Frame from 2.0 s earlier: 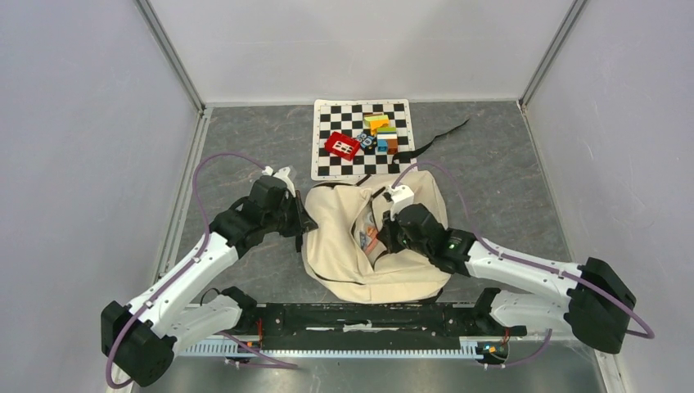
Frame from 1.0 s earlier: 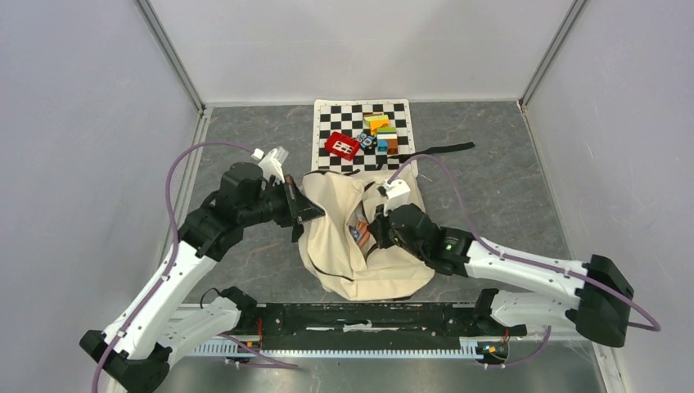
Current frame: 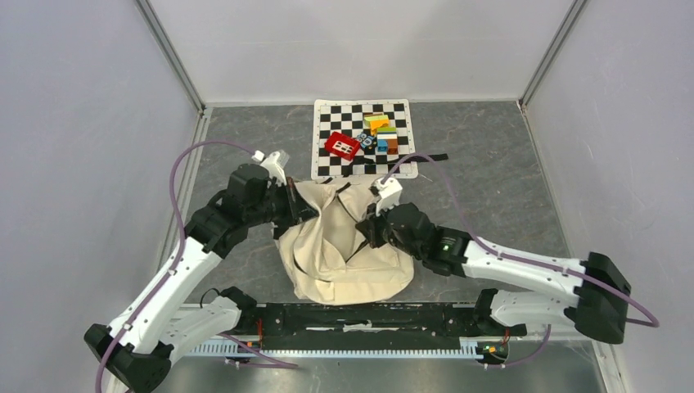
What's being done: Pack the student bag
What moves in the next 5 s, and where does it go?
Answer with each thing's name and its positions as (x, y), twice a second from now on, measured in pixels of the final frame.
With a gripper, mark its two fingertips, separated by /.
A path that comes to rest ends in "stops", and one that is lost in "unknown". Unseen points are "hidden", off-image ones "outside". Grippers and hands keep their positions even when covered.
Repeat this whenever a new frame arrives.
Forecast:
cream fabric backpack: (346, 242) (336, 246) (333, 247) stops
robot's left gripper: (318, 213)/(318, 213) (291, 235)/(304, 232) (288, 233)/(309, 230) (299, 229)/(312, 227) (281, 216)/(311, 213) (300, 209)/(328, 205) (292, 184)/(322, 182) (295, 219)/(318, 217) (302, 230)/(317, 228) (304, 230)/(317, 228) (290, 218)/(315, 214)
robot's right gripper: (358, 224)/(358, 224) (326, 241)/(333, 235) (333, 234)/(343, 226) (327, 248)/(331, 244) (331, 243)/(342, 234) (348, 201)/(366, 190) (336, 198)/(353, 186) (331, 193)/(346, 183) (323, 198)/(334, 190) (321, 196)/(325, 194) (322, 194)/(322, 194)

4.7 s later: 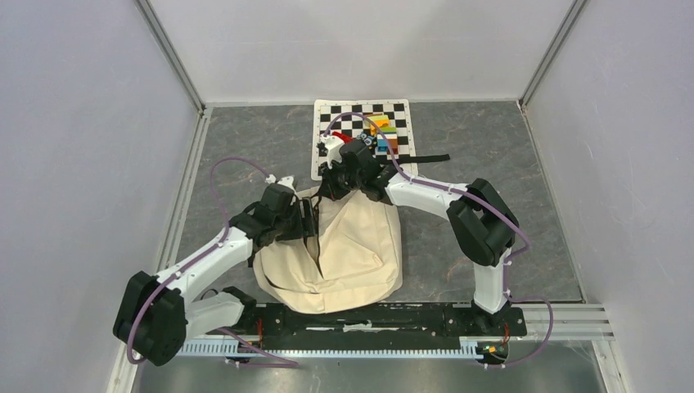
cream fabric backpack: (329, 248) (329, 248) (328, 248) (327, 247) (327, 245) (327, 243) (327, 241) (327, 241) (327, 241) (327, 241) (331, 233)
robot's left gripper: (297, 231)/(319, 228) (286, 210)/(311, 206) (299, 211)/(321, 207) (317, 209)/(318, 209) (318, 205)/(319, 205) (322, 195)/(323, 195) (307, 203)/(326, 201) (313, 229)/(327, 228) (322, 228)/(322, 228) (322, 228)/(322, 228) (320, 208)/(321, 208)
robot's right gripper: (319, 192)/(319, 192) (321, 203)/(321, 203) (316, 224)/(316, 224) (317, 225)/(317, 225) (315, 240)/(315, 240) (322, 262)/(322, 262) (322, 266)/(322, 266) (318, 266)/(318, 266) (318, 275)/(318, 275) (322, 283)/(322, 282) (314, 268)/(329, 239)

